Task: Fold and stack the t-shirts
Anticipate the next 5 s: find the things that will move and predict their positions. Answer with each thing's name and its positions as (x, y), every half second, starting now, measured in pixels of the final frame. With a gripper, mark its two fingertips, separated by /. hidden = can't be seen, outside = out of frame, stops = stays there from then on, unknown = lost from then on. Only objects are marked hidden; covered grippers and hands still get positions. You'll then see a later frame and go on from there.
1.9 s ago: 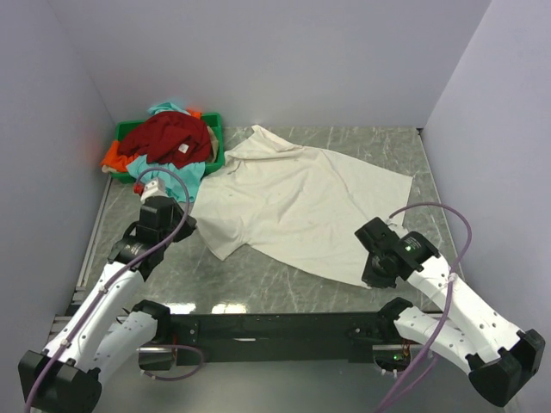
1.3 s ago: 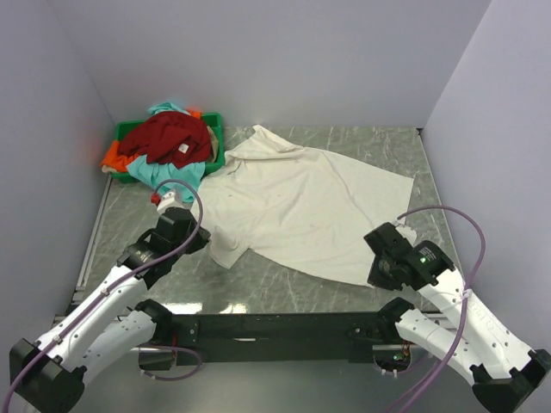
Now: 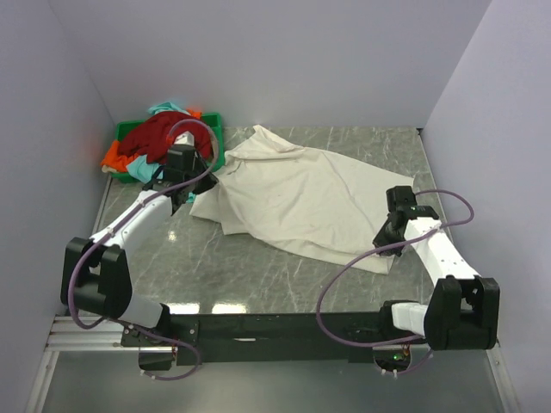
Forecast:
robot's left gripper: (217, 180)/(217, 180) (225, 166)/(225, 166) (231, 158)/(231, 158) (235, 151)/(236, 151) (221, 156)/(243, 148) (205, 198)/(226, 189) (198, 206)/(215, 197) (204, 201)/(212, 196) (206, 201)/(206, 201) (194, 208)/(194, 208) (180, 226)/(196, 216)
robot's right gripper: (380, 253)/(380, 253) (391, 245)/(391, 245) (396, 237)/(396, 237) (396, 234)/(396, 234) (396, 210)/(412, 220) (329, 212)/(345, 219) (323, 223)/(338, 230) (325, 227)/(341, 234) (328, 227)/(343, 234) (332, 234)/(347, 241) (337, 241)/(352, 247)

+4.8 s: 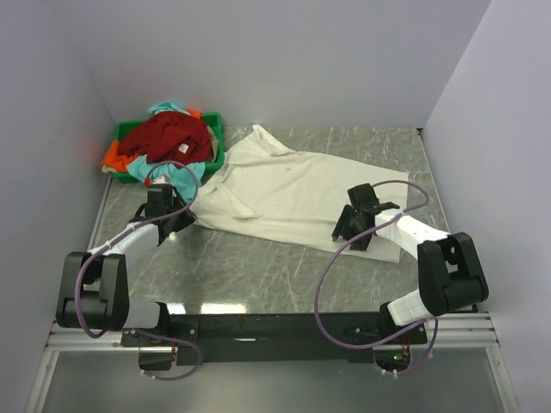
robot's left gripper: (189, 220)/(195, 216) (187, 218)/(204, 209) (224, 218)/(240, 212) (237, 213)/(252, 208) (230, 212)/(247, 207) (233, 218)/(245, 215) (239, 219)/(241, 219) (247, 209)/(247, 209) (259, 197)/(259, 197) (269, 197)/(269, 197) (277, 193)/(277, 193)
robot's right gripper: (335, 239)/(350, 247) (322, 214)/(338, 219) (319, 221)/(336, 226) stops

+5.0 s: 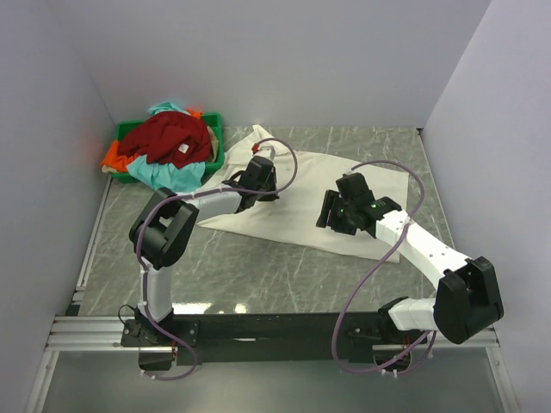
robot's left gripper: (277, 193)/(277, 193) (284, 195)/(284, 195) (276, 195)/(293, 196) (226, 185)/(251, 179) (198, 200)/(220, 190) stops
robot's right gripper: (318, 224)/(334, 228) (318, 224)/(334, 228) (320, 225)/(337, 229) (377, 220)/(392, 230) (391, 225)/(404, 236) (387, 222)/(398, 232) (391, 223)/(393, 225) (394, 220)/(400, 225) (390, 220)/(397, 225) (389, 220)/(393, 224) (391, 223)/(391, 223)

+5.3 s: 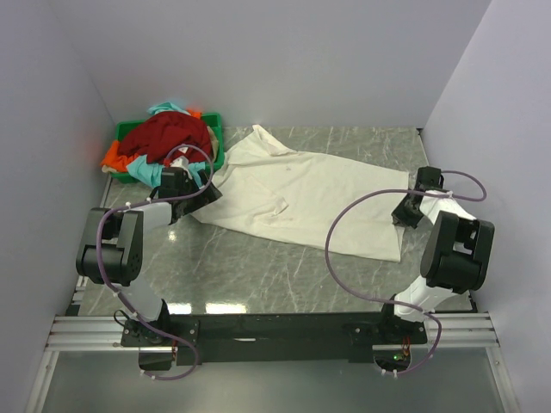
robot's left gripper: (200, 204)/(221, 194) (201, 204)/(221, 195) (195, 208)/(214, 199) (187, 215)/(204, 205) (189, 219)/(201, 211) (194, 217)/(202, 212) (198, 214)/(198, 214) (197, 213)/(197, 213) (185, 211)/(202, 200) (203, 196)/(224, 187) (229, 204)/(246, 195)
robot's right gripper: (396, 223)/(396, 223) (403, 227)/(403, 227) (404, 228)/(404, 228) (404, 228)/(404, 228) (404, 228)/(404, 228) (403, 228)/(403, 228) (404, 231)/(404, 231) (410, 232)/(410, 232) (412, 231)/(421, 238) (351, 198)/(362, 203) (306, 227)/(316, 230)

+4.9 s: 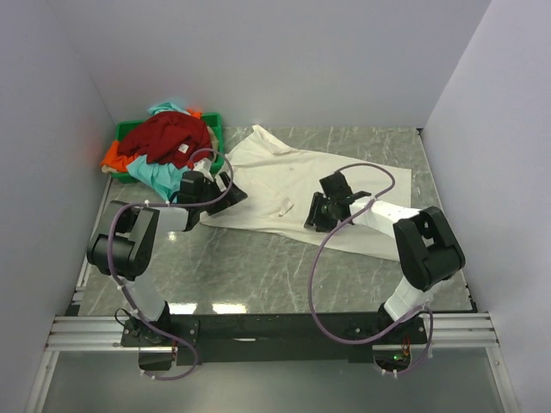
cream white t-shirt: (308, 196) (307, 198) (306, 206) (305, 214) stops
robot's left gripper: (229, 204)/(246, 195) (224, 213)/(242, 203) (219, 243)/(238, 232) (206, 237)/(227, 226) (204, 217)/(227, 207) (206, 174)/(230, 164) (194, 165)/(215, 151) (202, 173)/(223, 165) (226, 187)/(243, 186) (242, 202)/(256, 203) (248, 203)/(254, 203)
robot's right gripper: (306, 225)/(316, 229) (308, 228)/(318, 232) (320, 246)/(330, 250) (331, 235)/(342, 239) (357, 225)/(368, 231) (370, 209)/(380, 216) (395, 207)/(403, 215) (418, 225)/(423, 231) (415, 226)/(419, 232) stops

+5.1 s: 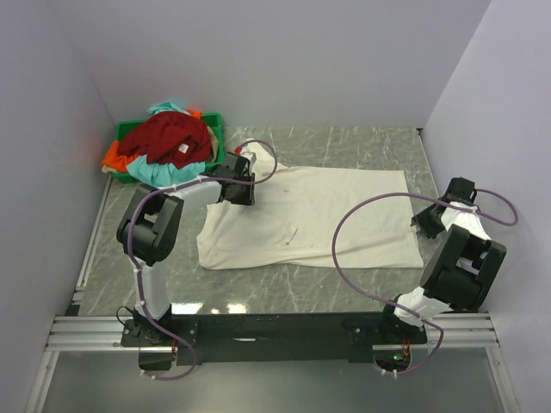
robot's left gripper: (249, 202)/(254, 203) (249, 205)/(253, 206) (251, 205)/(251, 205) (256, 186)/(256, 186) (257, 183)/(257, 183) (258, 180)/(258, 180) (257, 180)/(257, 180) (256, 178)/(256, 178) (255, 174)/(255, 174) (255, 172)/(255, 172) (246, 164)/(270, 166)
robot's right gripper: (413, 226)/(417, 232) (412, 227)/(417, 232) (412, 228)/(416, 234) (411, 230)/(415, 235) (411, 230)/(414, 235) (410, 229)/(414, 233) (413, 232)/(413, 232) (418, 233)/(418, 233) (422, 233)/(422, 233) (422, 235)/(422, 235) (417, 229)/(424, 238)

